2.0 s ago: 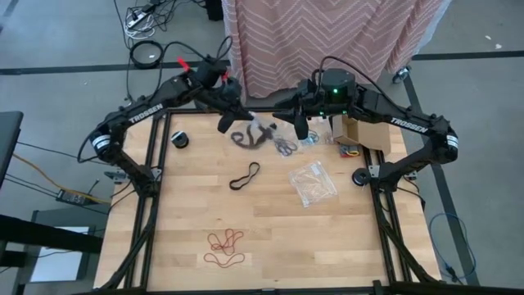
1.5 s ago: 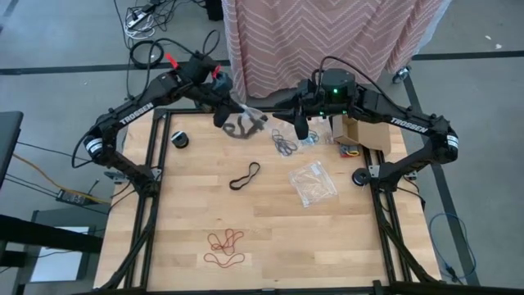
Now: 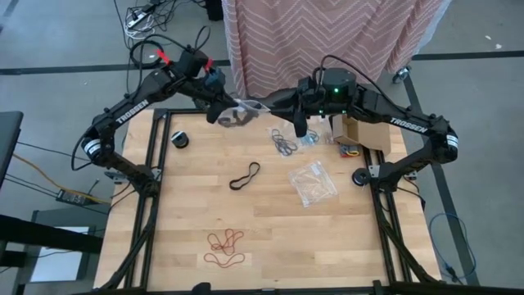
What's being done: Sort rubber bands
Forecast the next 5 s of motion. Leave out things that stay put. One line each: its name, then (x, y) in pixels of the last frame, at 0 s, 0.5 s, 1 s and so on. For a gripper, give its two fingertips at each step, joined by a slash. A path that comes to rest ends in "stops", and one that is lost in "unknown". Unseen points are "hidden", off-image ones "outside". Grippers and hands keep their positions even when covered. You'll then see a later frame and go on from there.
clear zip bag with black rubber bands: (242, 113) (229, 92) (210, 94) (201, 109) (195, 117) (195, 116) (195, 115) (196, 111) (213, 122) (229, 133) (245, 147)
black rubber band: (245, 176) (245, 176) (245, 176) (245, 176) (246, 176) (250, 175) (250, 176) (250, 176) (261, 155) (269, 136) (263, 129)
robot's left gripper: (238, 106)/(238, 106) (220, 85)/(220, 85) (206, 87)/(206, 87) (193, 97)/(193, 97) (190, 101)/(190, 101) (189, 103)/(189, 103) (189, 102)/(189, 102) (190, 103)/(190, 103) (195, 110)/(195, 110) (227, 122)/(227, 122) (243, 140)/(243, 140)
robot's right gripper: (272, 112)/(274, 105) (277, 101)/(281, 96) (270, 108)/(273, 103) (256, 152)/(260, 147) (254, 171)/(258, 166) (256, 159)/(257, 159) (259, 162)/(261, 158) (263, 169)/(266, 165) (266, 145)/(266, 145) (278, 115)/(278, 115) (274, 106)/(274, 106)

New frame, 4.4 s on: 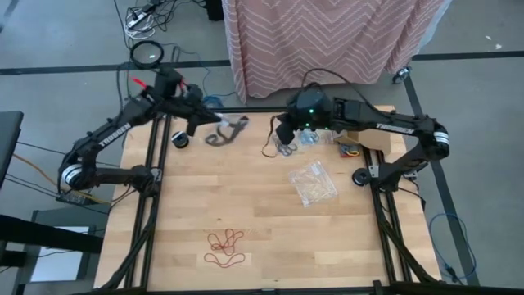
clear zip bag with black rubber bands: (226, 130) (242, 144) (250, 149) (250, 148) (251, 148) (256, 146) (255, 141) (251, 143) (247, 148) (243, 152) (247, 147)
black rubber band: (270, 138) (264, 130) (266, 125) (267, 128) (269, 126) (269, 130) (269, 133) (263, 138) (255, 144) (248, 149) (251, 147)
robot's left gripper: (220, 120)/(220, 120) (241, 137)/(241, 137) (247, 139)/(247, 139) (247, 138)/(247, 138) (249, 136)/(249, 136) (256, 138)/(256, 138) (257, 127)/(257, 127) (256, 132)/(256, 132) stops
robot's right gripper: (278, 118)/(278, 118) (275, 106)/(275, 106) (271, 107)/(271, 107) (270, 107)/(270, 107) (269, 107)/(269, 107) (269, 109)/(269, 109) (273, 127)/(273, 127) (255, 143)/(255, 143) (245, 150)/(245, 150) (243, 141)/(243, 141) (244, 144)/(244, 144)

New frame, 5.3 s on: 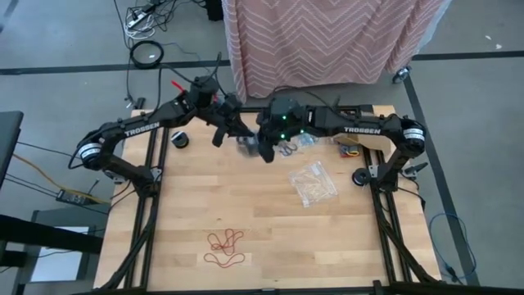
robot's right gripper: (247, 141)/(247, 141) (248, 150)/(249, 144) (256, 138)/(256, 138) (260, 134)/(261, 131) (257, 139)/(259, 129) (258, 136)/(260, 127) (259, 133)/(259, 133) (260, 136)/(260, 136) stops

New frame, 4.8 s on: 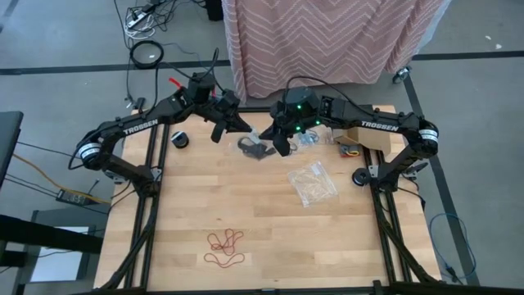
robot's left gripper: (252, 131)/(251, 131) (251, 132)/(251, 132) (252, 132)/(252, 132) (253, 133)/(253, 133) (252, 131)/(252, 131) (249, 124)/(249, 124) (243, 119)/(243, 119) (249, 126)/(247, 130) (254, 127)/(252, 131) (252, 129)/(252, 129) (246, 120)/(246, 120)

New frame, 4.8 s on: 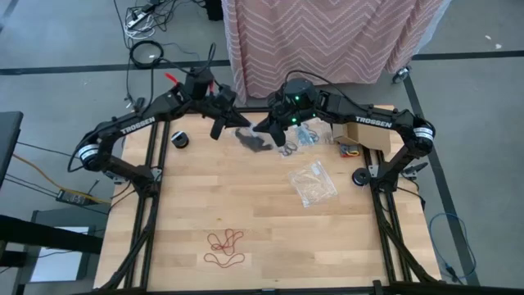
clear zip bag with black rubber bands: (252, 138) (251, 138) (251, 140) (250, 140) (246, 134) (241, 127) (237, 120) (230, 111) (225, 110) (237, 126) (250, 132)
black rubber band: (255, 143) (253, 143) (253, 145) (252, 146) (248, 140) (244, 134) (240, 126) (234, 118) (227, 116) (238, 132) (250, 138)
robot's left gripper: (249, 122)/(249, 122) (243, 121)/(243, 121) (244, 124)/(244, 124) (249, 126)/(249, 126) (249, 126)/(249, 126) (244, 115)/(244, 115) (236, 103)/(236, 103) (226, 92)/(226, 92) (225, 94)/(225, 94) (236, 111)/(236, 111) (265, 130)/(265, 130)
robot's right gripper: (255, 131)/(255, 131) (254, 132)/(254, 132) (253, 127)/(253, 123) (253, 127)/(254, 123) (254, 125)/(254, 124) (255, 125)/(255, 125) (255, 126)/(255, 126) (256, 127)/(256, 127) (253, 123)/(253, 121) (254, 113)/(256, 109) (271, 93)/(272, 89)

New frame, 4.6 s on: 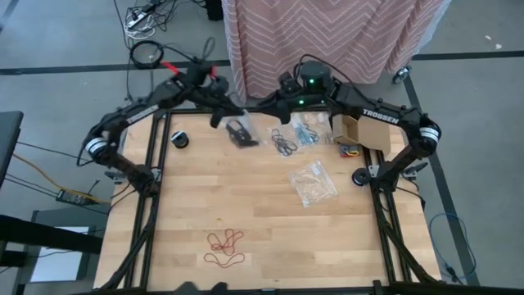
clear zip bag with black rubber bands: (240, 129) (252, 133) (264, 136) (273, 143) (275, 155) (272, 149) stops
black rubber band: (242, 136) (252, 138) (262, 140) (269, 146) (271, 157) (268, 152) stops
robot's left gripper: (243, 114)/(243, 114) (268, 128)/(268, 128) (279, 116)/(279, 116) (270, 137)/(271, 138) (277, 139)/(277, 140) (275, 166)/(275, 168) (273, 159)/(274, 161) (271, 134)/(272, 135) (278, 114)/(278, 116) (260, 131)/(259, 132) (254, 146)/(254, 146)
robot's right gripper: (256, 110)/(257, 106) (276, 88)/(277, 84) (285, 90)/(286, 87) (290, 105)/(289, 101) (304, 109)/(302, 104) (307, 113)/(306, 108) (307, 112)/(307, 107) (318, 129)/(320, 124) (316, 163)/(320, 160) (317, 169)/(322, 168) (321, 168)/(327, 166)

